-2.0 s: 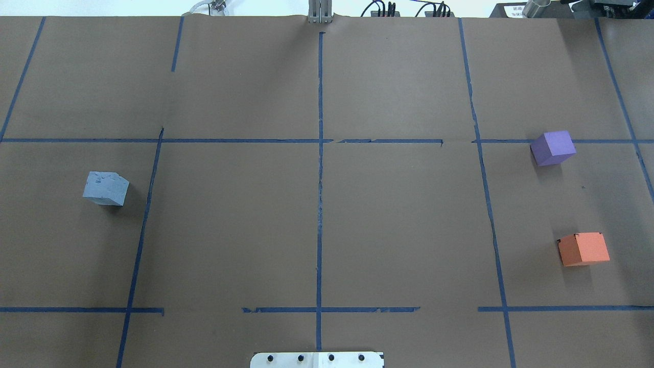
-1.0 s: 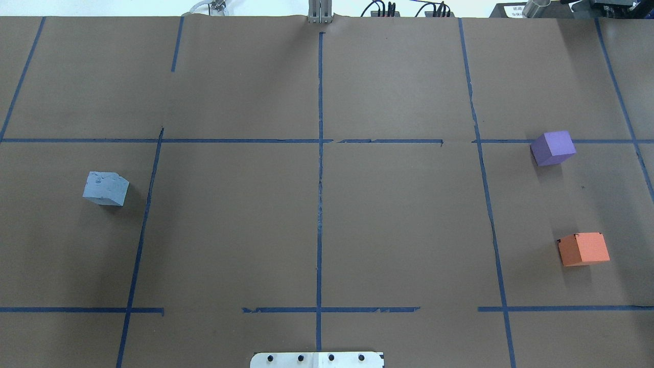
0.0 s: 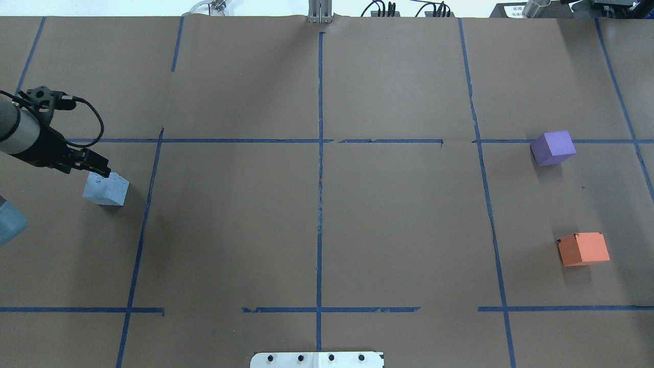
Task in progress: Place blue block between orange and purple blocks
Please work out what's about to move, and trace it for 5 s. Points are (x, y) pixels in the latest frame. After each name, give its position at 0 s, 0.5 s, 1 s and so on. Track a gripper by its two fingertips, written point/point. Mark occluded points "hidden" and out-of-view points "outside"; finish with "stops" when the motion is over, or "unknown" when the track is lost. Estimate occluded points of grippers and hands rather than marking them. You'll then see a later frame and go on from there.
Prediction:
light blue block: (105, 188) (105, 188) (106, 188) (141, 185) (221, 179) (293, 178) (314, 192) stops
robot's left gripper: (71, 169)/(107, 173) (89, 182)/(125, 187) (93, 191)/(125, 196) (114, 181)/(137, 185) (190, 166)/(215, 168) (286, 183)/(310, 183) (303, 199)/(327, 199) (296, 188)/(333, 188) (242, 148)/(282, 150) (105, 128)/(146, 137) outside
robot's right gripper: outside outside outside outside outside outside outside outside outside outside (628, 149)/outside

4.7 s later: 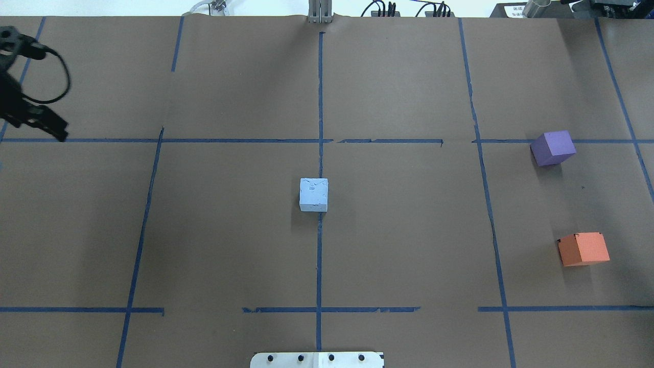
light blue block: (314, 194) (314, 194) (314, 194) (314, 194) (314, 194) (314, 194) (316, 194) (330, 175) (410, 176) (501, 181) (566, 185)
robot's left gripper: (23, 124)/(65, 137) outside outside stops
robot's right gripper: outside (568, 144)/(608, 140) (410, 167)/(451, 165) (310, 174)/(352, 176) (289, 179)/(329, 181) (294, 192)/(331, 192) (298, 196)/(330, 195) (309, 179)/(333, 179) (394, 159)/(418, 156) (502, 167)/(526, 163) (550, 191)/(574, 188)

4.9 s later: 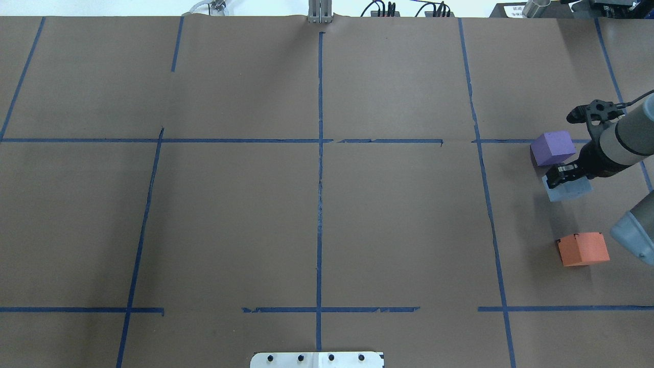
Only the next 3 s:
robot's right gripper: (543, 186)/(565, 183) (554, 194)/(581, 192) (553, 186)/(590, 184) (634, 169)/outside outside outside outside

